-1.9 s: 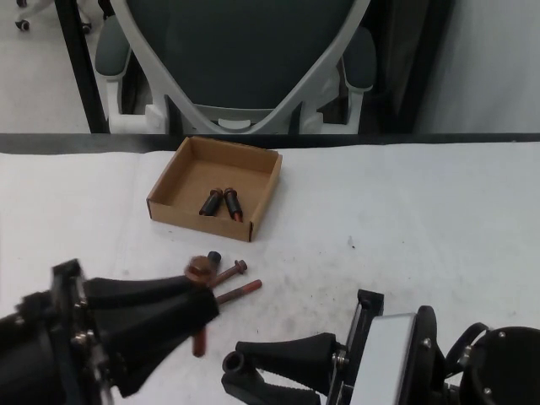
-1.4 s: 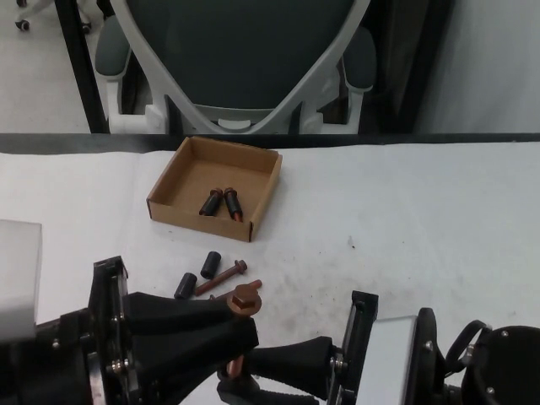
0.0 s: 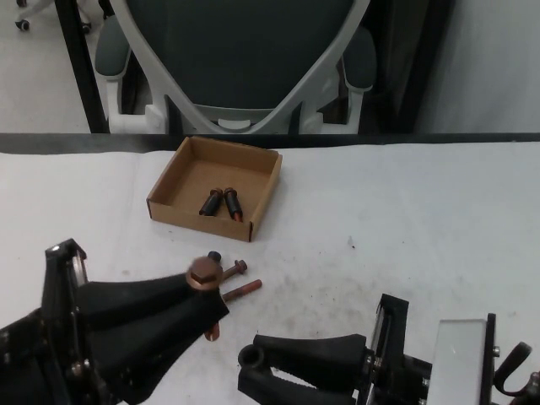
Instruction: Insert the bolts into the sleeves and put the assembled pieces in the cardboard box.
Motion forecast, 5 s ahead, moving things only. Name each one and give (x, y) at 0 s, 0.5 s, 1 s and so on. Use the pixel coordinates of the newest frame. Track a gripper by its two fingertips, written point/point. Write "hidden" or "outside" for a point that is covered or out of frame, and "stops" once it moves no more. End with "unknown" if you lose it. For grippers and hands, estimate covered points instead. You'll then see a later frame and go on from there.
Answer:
rusty hex bolt: (208, 296) (226, 312) (235, 322) (238, 328) (242, 333) (249, 334) (256, 334) (247, 316) (258, 238) (260, 190) (243, 181)
black sleeve: (252, 363) (253, 357) (252, 357) (248, 360) (247, 361) (252, 349) (257, 338) (245, 312) hidden hidden (236, 174)
left gripper: (207, 278)/(225, 304) (222, 295)/(244, 323) (229, 304)/(253, 333) (231, 308)/(255, 337) (232, 309)/(256, 341) (225, 304)/(247, 345) (219, 299)/(239, 349) (202, 283)/(226, 320) (183, 279)/(213, 304) (173, 278)/(205, 296) (166, 270)/(199, 278)
right gripper: (256, 343)/(240, 379) (256, 337)/(239, 375) (255, 336)/(237, 377) (253, 340)/(233, 382) (253, 340)/(231, 383) (258, 325)/(236, 367) (264, 310)/(240, 351) (251, 288)/(230, 319) (256, 215)/(240, 234) (258, 170)/(244, 183) (246, 165)/(229, 174)

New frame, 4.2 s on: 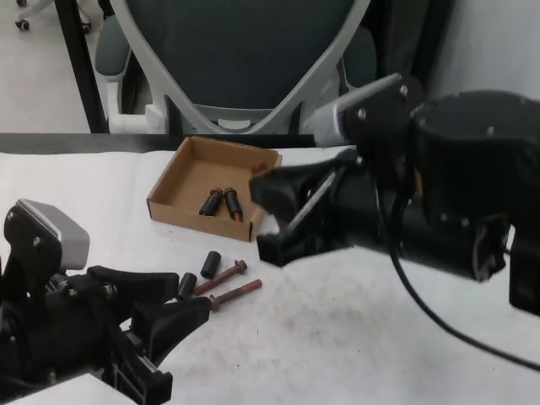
rusty hex bolt: (270, 195) (253, 186) (241, 176) (245, 160) (247, 163) (248, 159) (248, 153) (249, 146) (248, 164) (247, 181) (246, 199)
black sleeve: hidden hidden (238, 170) (242, 156) (244, 159) (245, 155) (246, 148) (246, 141) (246, 160) (245, 179) (245, 197)
black sleeve: (186, 287) hidden hidden hidden (181, 287) (180, 288) (178, 290) (175, 292) stops
rusty hex bolt: (221, 278) (221, 278) (221, 278) (221, 278) (218, 271) stops
black sleeve: (211, 265) (211, 265) (211, 265) (211, 265) hidden hidden hidden (199, 260) stops
left gripper: (177, 283)/(208, 307) (170, 275)/(203, 289) (168, 270)/(202, 271) (179, 294)/(212, 296) (174, 286)/(204, 285) (169, 286)/(196, 285) (165, 290)/(191, 291) (160, 294)/(185, 296) stops
right gripper: (266, 174)/(252, 189) (254, 168)/(238, 180) (245, 160)/(227, 169) (250, 147)/(231, 154) (253, 152)/(233, 158) (254, 148)/(234, 154) (254, 141)/(235, 147) (255, 134)/(235, 140) (254, 153)/(235, 158) (254, 171)/(235, 177) (253, 190)/(235, 195)

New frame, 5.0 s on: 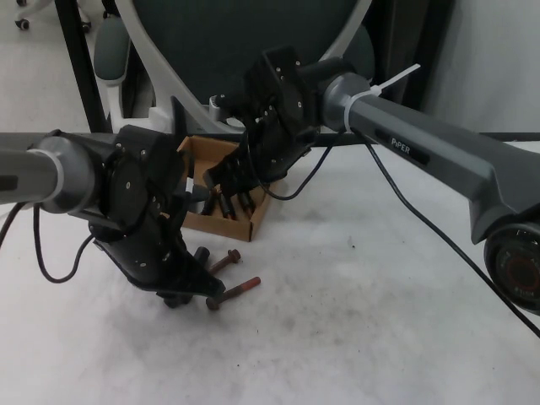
black sleeve: (175, 294) hidden hidden (114, 241) (132, 256) (157, 280) (165, 288) (165, 288) (165, 288) (165, 288) (165, 297)
rusty hex bolt: (233, 293) (233, 293) (233, 293) (233, 293) (233, 293) (233, 293) (233, 293) (233, 293) (233, 293) (234, 298) (240, 283)
left gripper: (165, 294)/(186, 298) (152, 263)/(174, 270) (141, 236)/(160, 246) (124, 235)/(139, 248) (132, 251)/(146, 267) (151, 271)/(169, 293) (157, 278)/(176, 303) (157, 278)/(175, 303) (157, 278)/(175, 303) (157, 278)/(176, 303) (157, 287)/(176, 313)
right gripper: (253, 190)/(235, 195) (259, 161)/(235, 168) (257, 158)/(230, 169) (249, 191)/(227, 203) (253, 229)/(238, 251) (257, 243)/(250, 271) (251, 244)/(247, 272) (233, 266)/(232, 298) (223, 280)/(225, 314) (222, 290)/(222, 314) (228, 274)/(225, 291)

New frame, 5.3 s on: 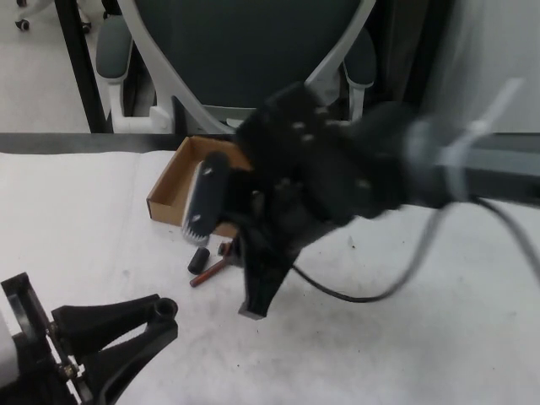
black sleeve: (165, 312) (185, 321) (205, 329) (224, 337) (234, 359) (243, 381) (240, 380) (233, 369) (224, 351) (218, 300) (217, 236)
rusty hex bolt: (248, 254) (249, 276) (250, 298) (251, 320) (248, 328) (245, 337) (241, 341) (240, 335) (231, 332) (218, 302) (216, 241)
left gripper: (157, 300)/(175, 327) (178, 308)/(195, 337) (199, 316)/(214, 347) (219, 324)/(234, 356) (227, 344)/(241, 377) (235, 364)/(248, 398) (232, 363)/(246, 399) (230, 349)/(243, 389) (224, 327)/(237, 369) (218, 276)/(233, 309) (215, 216)/(233, 235)
right gripper: (236, 243)/(233, 261) (243, 260)/(235, 283) (250, 278)/(237, 306) (257, 295)/(239, 328) (254, 303)/(235, 336) (251, 311)/(230, 344) (248, 315)/(227, 350) (253, 308)/(230, 342) (259, 312)/(232, 358) (270, 355)/(244, 396) (280, 382)/(260, 390)

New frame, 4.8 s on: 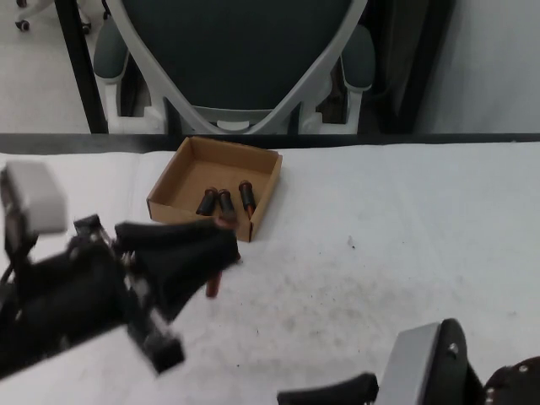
black sleeve: (220, 248) (213, 217) (205, 185) (199, 160) (185, 174) (187, 183) (191, 188) (198, 189) (201, 189) (201, 189) hidden
rusty hex bolt: (219, 253) (212, 222) (204, 190) (198, 165) (183, 178) (185, 187) (188, 192) (196, 194) stops
left gripper: (219, 227)/(236, 248) (209, 201)/(227, 216) (199, 175)/(218, 184) (187, 157)/(208, 162) (178, 168)/(198, 172) (178, 180)/(198, 184) (180, 184)/(201, 189) (177, 177)/(207, 183) (175, 136)/(209, 143) (115, 87)/(163, 97) (62, 113)/(107, 127)
right gripper: (279, 400)/(262, 403) (282, 355)/(258, 368) (285, 311)/(255, 331) (270, 272)/(236, 295) (235, 253)/(204, 266) (236, 241)/(211, 253) (237, 244)/(206, 250) (243, 256)/(212, 254) (242, 280)/(214, 272) (236, 281)/(211, 270) (239, 270)/(212, 259)

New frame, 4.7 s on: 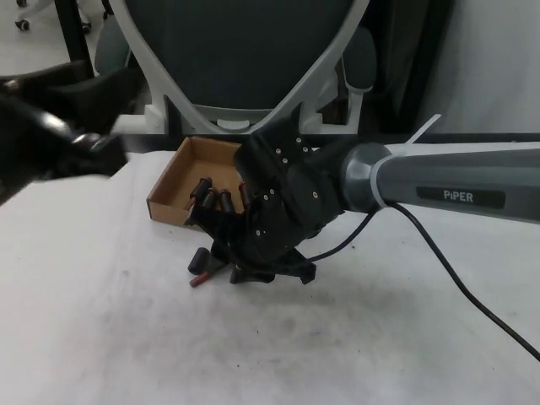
rusty hex bolt: (216, 267) (216, 267) (216, 267) (216, 267) (216, 267) (217, 270) (218, 273) (224, 273) (249, 251) (282, 219) (308, 228)
left gripper: (85, 68)/(139, 79) (46, 143)/(86, 159) (8, 219)/(33, 240) (0, 270)/(28, 292) (0, 281)/(27, 301) (0, 291)/(27, 312) (0, 301)/(27, 323) (4, 314)/(32, 335) (29, 326)/(61, 344) (73, 295)/(109, 303) (110, 266)/(149, 267)
right gripper: (234, 279)/(209, 267) (242, 264)/(213, 253) (250, 248)/(217, 238) (238, 254)/(208, 242) (227, 262)/(201, 249) (227, 267)/(205, 255) (228, 270)/(210, 261) (234, 269)/(219, 262) (258, 244)/(241, 242) (291, 212)/(271, 210) (319, 213)/(295, 214)

